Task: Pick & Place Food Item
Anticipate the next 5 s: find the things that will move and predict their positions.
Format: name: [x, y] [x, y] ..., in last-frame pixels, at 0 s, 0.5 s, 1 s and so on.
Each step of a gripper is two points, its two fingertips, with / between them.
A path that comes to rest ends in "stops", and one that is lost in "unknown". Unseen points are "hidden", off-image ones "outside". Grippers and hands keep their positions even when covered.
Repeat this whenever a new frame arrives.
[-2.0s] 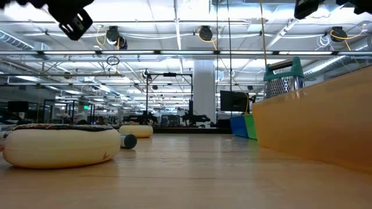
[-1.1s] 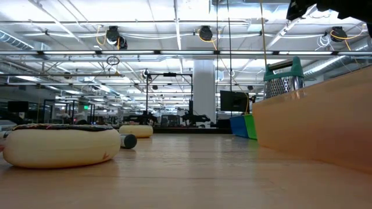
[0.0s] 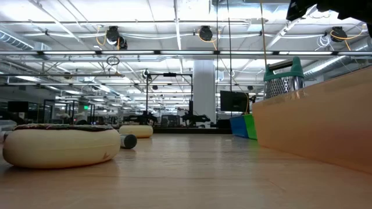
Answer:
red snack bag: hidden [0, 149] [0, 148] [2, 148] [3, 147] [5, 134] [33, 102] [94, 66] [139, 51] [158, 66] [159, 66]
chocolate-iced donut: [62, 146] [69, 146] [92, 144] [92, 144] [92, 144] [92, 144] [96, 144] [107, 145] [113, 145] stops
robot's left gripper: outside outside outside outside outside outside outside outside [145, 20]/[145, 20] [152, 33]/[152, 33] [152, 32]/[152, 32]
robot's right gripper: outside outside outside outside outside outside outside outside [234, 25]/[232, 30] [187, 28]/[184, 37] [167, 29]/[163, 38]

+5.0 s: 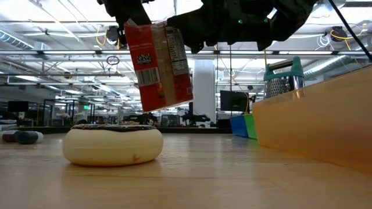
red snack bag: [159, 66] [160, 64] [166, 64] [219, 19] [289, 21] [303, 40] [316, 59] [323, 62] hidden hidden hidden
robot's left gripper: [152, 32]/[152, 32] [152, 32]/[152, 32] [153, 13]/[151, 4] outside [115, 8]/[114, 1] [115, 9]/[115, 2] [115, 9]/[115, 2] [115, 9]/[115, 2] [115, 9]/[115, 2] [115, 9]/[115, 2] [116, 3]/outside
robot's right gripper: [167, 29]/[163, 38] [165, 31]/[164, 34] [168, 29]/[168, 30] outside outside [310, 29]/[310, 29] [321, 39]/[321, 39] [327, 40]/[320, 43] [359, 13]/[327, 34] outside outside

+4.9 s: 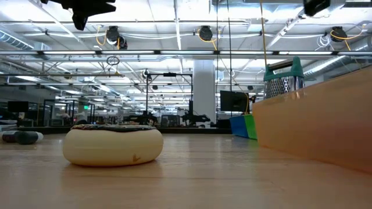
blue-iced donut: hidden hidden hidden hidden hidden hidden hidden [23, 96] [130, 30] [185, 6] [190, 5]
robot's left gripper: [116, 7]/outside [116, 3]/outside [87, 46]/[84, 36] outside/[1, 99] outside outside outside outside [140, 31]/[140, 30] [190, 11]/[190, 11] [194, 6]/[194, 5]
robot's right gripper: outside [265, 3]/[255, 16] [254, 16]/[247, 28] [255, 18]/[247, 29] [257, 17]/[247, 28] [258, 26]/[249, 36] [258, 27]/[248, 36] [257, 20]/[248, 30] [243, 8]/[238, 19] [213, 5]/[210, 13] [192, 8]/[188, 17]

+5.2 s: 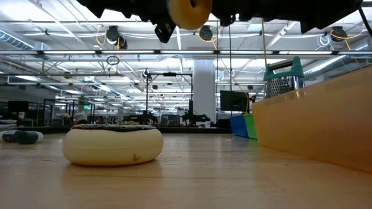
blue-iced donut: [189, 5] [189, 3] [217, 35] [245, 67] [267, 93] hidden hidden hidden hidden hidden hidden
robot's left gripper: [193, 10]/[193, 9] [195, 5]/[194, 2] [192, 4]/outside [186, 14]/outside [188, 28]/[191, 16] stops
robot's right gripper: outside/[191, 6] outside outside [245, 45]/[245, 45] [268, 94]/[267, 93] [272, 110]/[272, 110] [270, 111]/[268, 108] [274, 112]/[270, 111] [267, 103]/[265, 103] [275, 116]/[273, 115] [277, 116]/[275, 115]

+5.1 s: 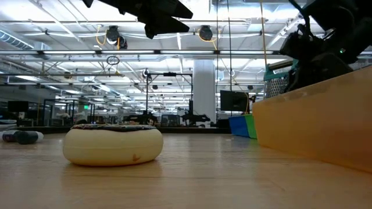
golden donut: hidden hidden hidden hidden hidden [155, 125] [179, 76] [199, 35] [201, 29] [201, 32] [216, 37]
robot's left gripper: [188, 29]/[191, 16] [162, 68]/[170, 62] [141, 105]/[150, 104] [134, 133]/[139, 140] [135, 136]/[138, 139] [156, 122]/[157, 122] [188, 44]/[187, 43] [192, 30]/[192, 29] [194, 21]/[193, 20] [193, 24]/[192, 22] [198, 39]/[194, 18]
robot's right gripper: [275, 110]/[273, 110] [260, 59]/[259, 63] [254, 39]/[252, 44] [252, 44]/[251, 48] [252, 44]/[251, 48] [252, 45]/[251, 49] [250, 67]/[248, 69] [223, 43]/[219, 51] [205, 37]/[201, 41] [207, 36]/[205, 37] [211, 37]/[210, 38]

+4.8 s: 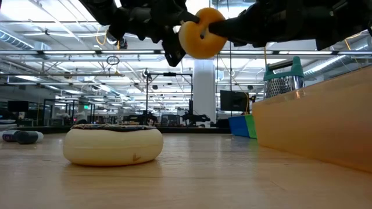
golden donut: [203, 33] [236, 42] [267, 63] [290, 89] [295, 97] [293, 98] [289, 94] [281, 90] [276, 104] stops
robot's left gripper: [202, 39]/[197, 23] [193, 38]/[191, 17] [183, 63]/[188, 49] [184, 61]/[189, 45] stops
robot's right gripper: [207, 37]/[207, 37] [230, 37]/[229, 38] [272, 65]/[272, 65] [293, 90]/[292, 90] [296, 98]/[295, 95] [298, 102]/[294, 98] [296, 99]/[292, 96] [281, 87]/[279, 86] [281, 108]/[280, 105] [283, 109]/[278, 102] [280, 101]/[273, 98]

